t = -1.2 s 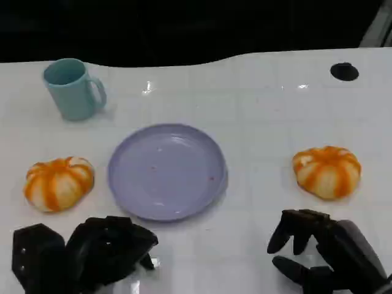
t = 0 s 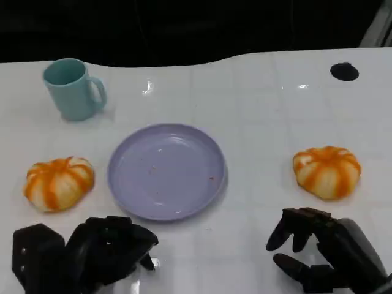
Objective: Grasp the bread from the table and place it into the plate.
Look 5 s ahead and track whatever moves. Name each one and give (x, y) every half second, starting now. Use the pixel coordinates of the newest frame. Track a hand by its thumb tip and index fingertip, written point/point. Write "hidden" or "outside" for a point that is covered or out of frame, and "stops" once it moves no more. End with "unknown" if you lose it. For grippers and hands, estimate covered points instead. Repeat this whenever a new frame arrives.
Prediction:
orange-striped bread bun: (327, 173) (327, 173) (327, 173) (327, 173) (327, 173) (327, 173) (326, 173) (324, 172) (322, 172) (273, 165) (228, 161)
right robot hand: (274, 257)/(268, 248) (276, 242)/(263, 209) (286, 228)/(270, 172) (305, 215)/(291, 150) (314, 208)/(300, 144) (315, 209)/(300, 149) (314, 206)/(300, 156) (311, 201)/(300, 164) (309, 196)/(300, 172) (265, 193)/(255, 168) (224, 188)/(213, 164)

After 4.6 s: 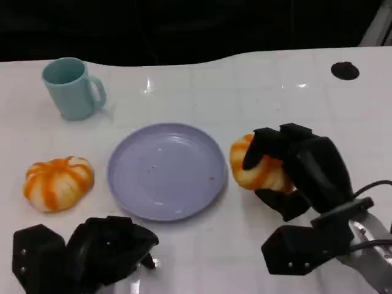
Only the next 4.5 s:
orange-striped bread bun: (263, 164) (220, 160) (204, 160) (184, 166) (176, 171) (172, 175) stops
left robot hand: (153, 267)/(157, 242) (155, 269)/(159, 243) (155, 270)/(159, 244) (156, 271)/(160, 245) (158, 272)/(161, 247) (158, 273)/(162, 248) (159, 273)/(163, 249) (160, 274)/(164, 249) (159, 274)/(163, 249) (156, 274)/(160, 249)
right robot hand: (256, 192)/(246, 167) (216, 187)/(205, 164) (200, 186)/(187, 165) (182, 191)/(162, 162) (182, 198)/(160, 155) (186, 206)/(163, 147) (214, 219)/(195, 177) (248, 233)/(235, 217) (270, 249)/(262, 244) (282, 263)/(277, 258)

